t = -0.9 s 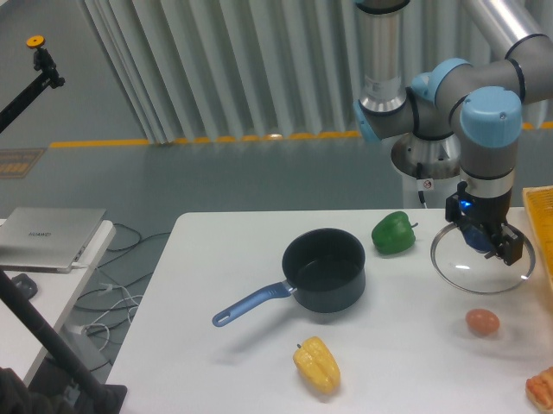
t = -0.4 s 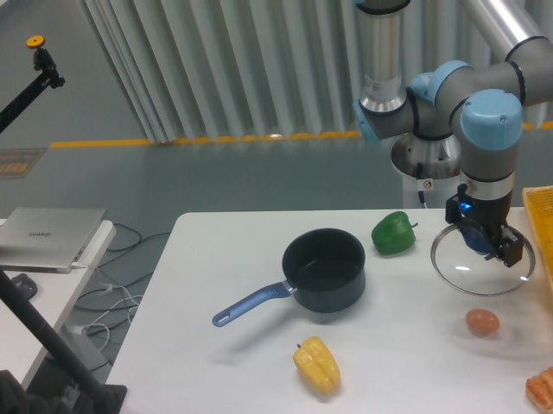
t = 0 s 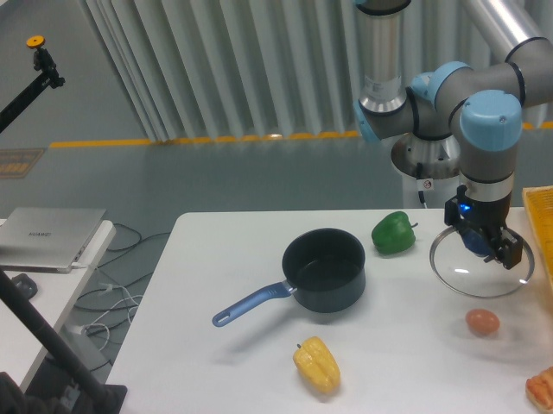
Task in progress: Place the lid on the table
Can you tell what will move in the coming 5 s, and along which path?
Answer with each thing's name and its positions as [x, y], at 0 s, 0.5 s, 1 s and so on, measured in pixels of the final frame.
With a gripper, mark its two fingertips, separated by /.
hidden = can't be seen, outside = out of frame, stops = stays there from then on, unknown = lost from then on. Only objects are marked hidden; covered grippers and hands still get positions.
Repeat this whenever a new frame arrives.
glass lid with blue knob: [481, 260] [467, 281] [443, 304] [423, 327] [413, 342] [408, 348] [405, 351] stops
gripper: [490, 263]/[471, 248] [476, 286]/[457, 272] [451, 308]/[432, 294] [431, 331]/[411, 318] [422, 348]/[403, 334] [417, 354]/[399, 340] [413, 356]/[395, 341] [413, 356]/[395, 342] [411, 357]/[393, 343] [414, 359]/[389, 339] [419, 355]/[384, 327]

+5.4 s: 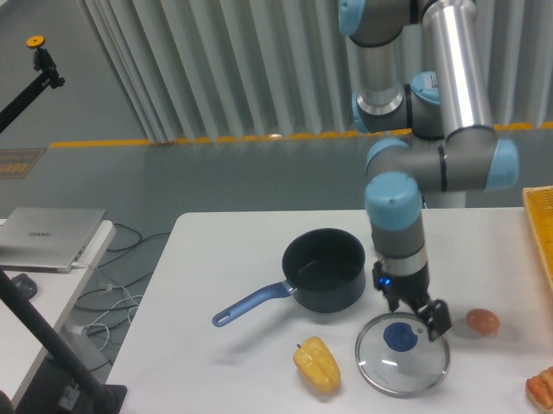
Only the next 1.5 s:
gripper: [433, 337]/[397, 312] [485, 307]/[447, 282] [519, 295]/[489, 263] [548, 290]/[519, 257]

